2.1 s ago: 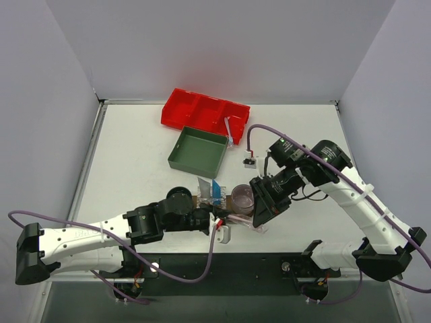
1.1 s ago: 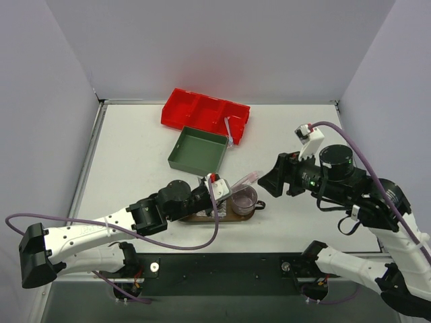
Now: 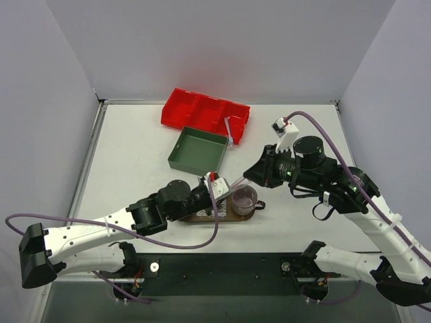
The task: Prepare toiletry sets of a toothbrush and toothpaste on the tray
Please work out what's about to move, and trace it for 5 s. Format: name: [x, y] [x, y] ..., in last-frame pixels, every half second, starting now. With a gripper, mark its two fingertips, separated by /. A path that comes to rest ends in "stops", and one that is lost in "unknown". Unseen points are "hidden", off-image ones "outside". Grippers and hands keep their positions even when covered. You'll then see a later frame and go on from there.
pink wrapped toothbrush: [241, 182] [251, 187] [246, 202] [229, 200] [226, 201] [223, 202] [220, 203] hidden hidden hidden hidden
robot's left gripper: [231, 190]/[232, 192] [225, 173]/[237, 195] [183, 142]/[203, 152] [176, 140]/[197, 149] stops
robot's right gripper: [245, 174]/[248, 173] [264, 175]/[268, 173] [256, 194]/[260, 192] [236, 193]/[241, 190] [233, 193]/[238, 191] [228, 193]/[232, 191] [223, 197]/[227, 194] [220, 200]/[225, 197] [217, 204]/[221, 201] [217, 203]/[221, 200] [214, 207]/[224, 200]

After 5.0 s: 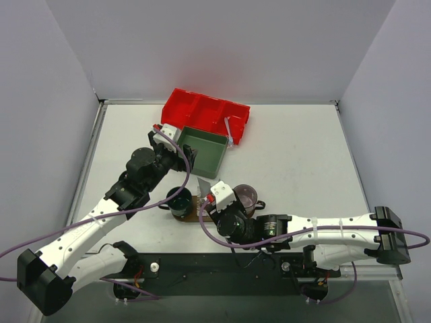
robot's right gripper: [214, 208]/[225, 200] [213, 208]/[231, 196] [225, 194]/[243, 184] [247, 163]/[261, 160] [244, 149]/[253, 149] [240, 139]/[247, 140] [234, 145]/[240, 146] [228, 147]/[234, 147] [226, 152]/[230, 152] [231, 153]/[232, 153] [231, 145]/[232, 144]

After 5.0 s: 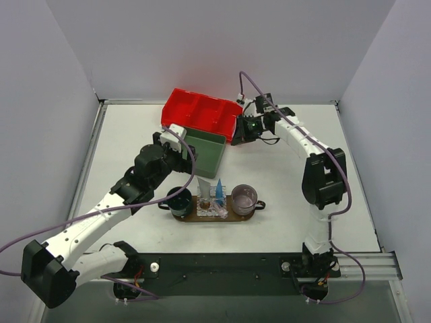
pale blue wrapped toothbrush: [236, 128] [241, 125] [243, 151] [241, 190] [226, 203] [228, 205] [230, 204] [230, 204] [230, 203] [230, 203] [227, 199]
robot's left gripper: [176, 144]/[197, 153] [173, 138]/[194, 149] [202, 152]/[215, 174] [224, 176]/[227, 203] [233, 191]/[231, 217] [234, 211]/[234, 211] [234, 209]/[234, 209] [234, 209]/[234, 209] [234, 209]/[234, 209] [234, 208]/[234, 208] [232, 188]/[233, 211]
robot's right gripper: [231, 144]/[233, 144] [234, 142]/[235, 141] [237, 169]/[238, 168] [242, 210]/[243, 210] [233, 226]/[234, 225] [231, 223]/[233, 221] [243, 212]/[250, 201] [237, 208]/[248, 192] [230, 205]/[236, 194] [230, 203]/[234, 197] [236, 195]/[240, 189]

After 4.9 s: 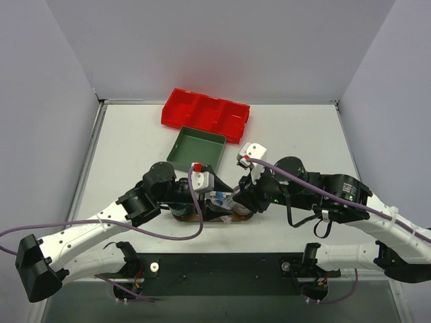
pale blue wrapped toothbrush: [226, 201] [233, 187] hidden hidden hidden hidden hidden hidden hidden hidden hidden
robot's left gripper: [233, 190]/[233, 212] [197, 146]/[209, 165] [151, 133]/[172, 138] stops
robot's right gripper: [234, 197]/[238, 191] [238, 187]/[243, 180] [209, 203]/[213, 196] [194, 212]/[197, 205] [195, 209]/[198, 202] [193, 211]/[196, 204] [193, 213]/[195, 206] [194, 211]/[196, 204] [194, 210]/[196, 203] [193, 213]/[199, 195] [188, 224]/[197, 194]

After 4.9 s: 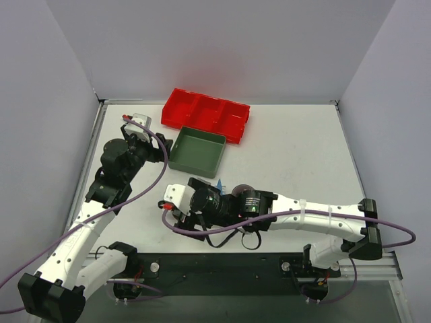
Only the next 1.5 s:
robot's left gripper: [151, 134]/[172, 140] [138, 134]/[162, 135] [128, 135]/[153, 132] [126, 135]/[151, 131]
robot's right gripper: [188, 226]/[198, 195] [210, 178]/[232, 162] [263, 155]/[288, 155] [281, 158]/[308, 160]

